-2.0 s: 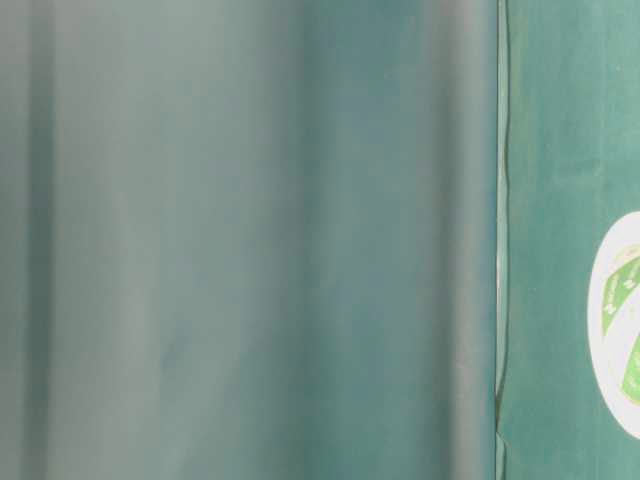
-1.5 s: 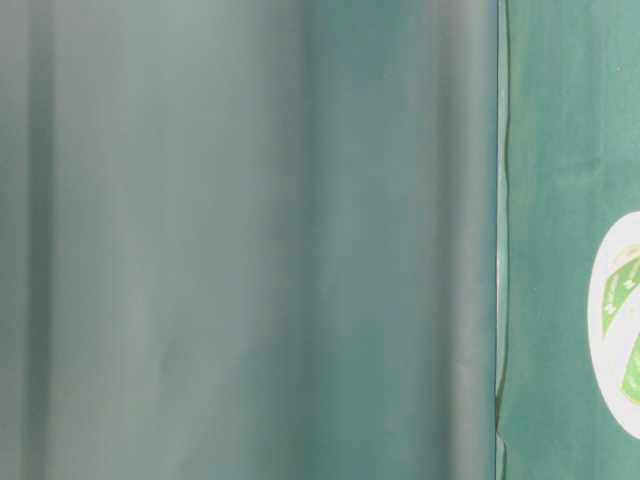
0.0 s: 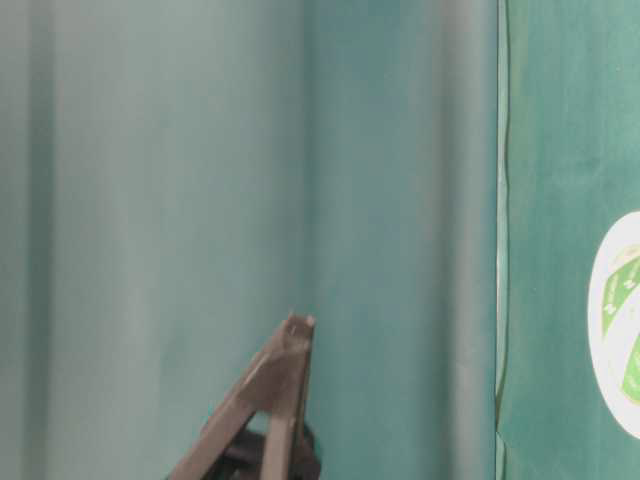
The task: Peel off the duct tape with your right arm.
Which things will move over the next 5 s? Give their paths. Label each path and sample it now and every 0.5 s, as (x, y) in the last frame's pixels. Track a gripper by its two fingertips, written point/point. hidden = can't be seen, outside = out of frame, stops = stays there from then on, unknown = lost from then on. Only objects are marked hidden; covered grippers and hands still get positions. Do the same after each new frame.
white duct tape roll: (630, 325) (630, 325) (630, 325) (630, 325) (630, 325) (630, 325) (630, 325) (630, 325) (630, 325) (628, 328) (602, 345)
left gripper: (298, 316)/(310, 321) (352, 299)/(360, 332) (455, 341)/(490, 388) (517, 331)/(565, 372) (592, 331)/(638, 371) (638, 340)/(638, 388) (638, 352)/(638, 400) (638, 350)/(638, 402) (638, 340)/(638, 388) (638, 341)/(638, 374) (622, 364)/(638, 383)

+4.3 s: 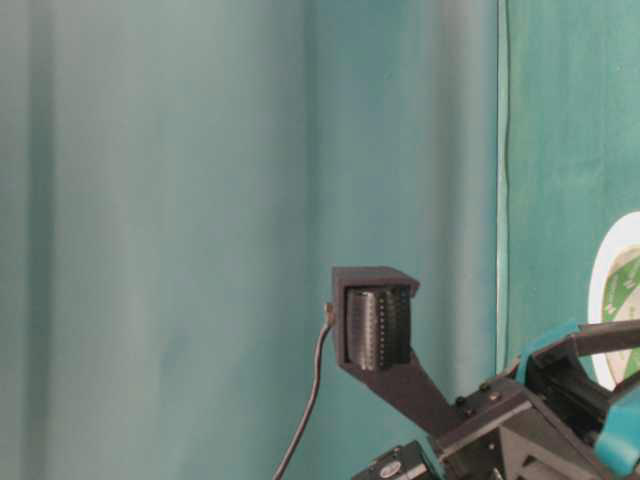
white duct tape roll: (630, 325) (624, 333) (567, 364) (520, 371) (474, 378) (428, 385) (437, 390) (437, 390) (439, 392) stops
left gripper: (638, 338)/(638, 380) (638, 345)/(638, 365) (595, 394)/(638, 412) (543, 398)/(584, 417) (491, 401)/(528, 422) (440, 405)/(473, 427) (450, 412)/(484, 435) (450, 412)/(484, 435) (452, 414)/(486, 437) (454, 416)/(488, 439) (457, 417)/(491, 441)
right gripper: outside outside outside outside outside (354, 184)/(381, 159) (382, 260)/(417, 253) (388, 292)/(429, 295) (395, 295)/(430, 300) (405, 297)/(413, 301) (413, 290)/(420, 293)

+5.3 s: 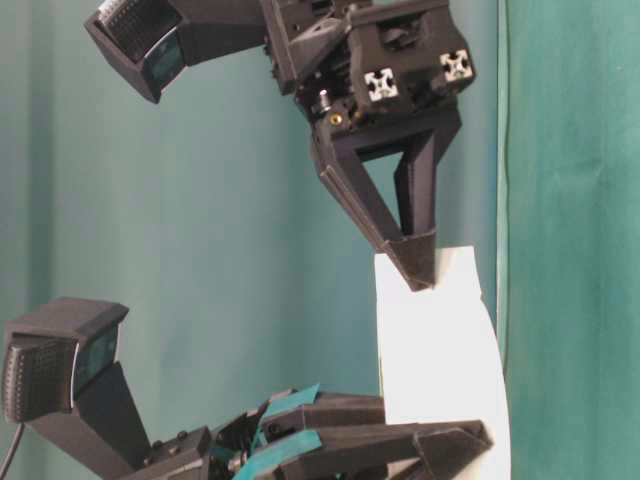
white duct tape roll: (444, 394) (447, 396) (451, 400) (454, 404) (459, 408) (475, 418) (508, 436) (517, 441) (526, 450) (532, 460) (526, 464)
left gripper: (458, 418)/(492, 442) (461, 422)/(495, 447) (466, 425)/(505, 453) (470, 430)/(510, 460) (475, 438)/(517, 468) (482, 452)/(532, 478) outside outside outside outside outside
right gripper: (418, 286)/(424, 289) (420, 286)/(426, 289) (421, 286)/(427, 289) (424, 282)/(430, 285) (428, 274)/(434, 277) (432, 266)/(438, 269) (436, 258)/(442, 261) (431, 250)/(437, 253) (429, 247)/(435, 250) stops

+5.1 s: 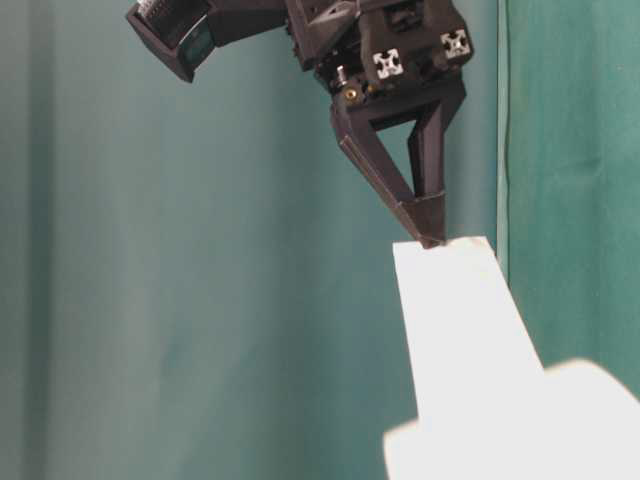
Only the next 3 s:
white duct tape roll: (525, 465) (628, 470) (621, 466) (398, 459) (176, 453) (97, 417) (102, 393)
right gripper: (428, 244)/(434, 247) (431, 235)/(438, 235) (432, 235)/(439, 234) (401, 217)/(408, 216) (370, 198)/(378, 197) (362, 185)/(377, 176) (357, 190)/(377, 178)

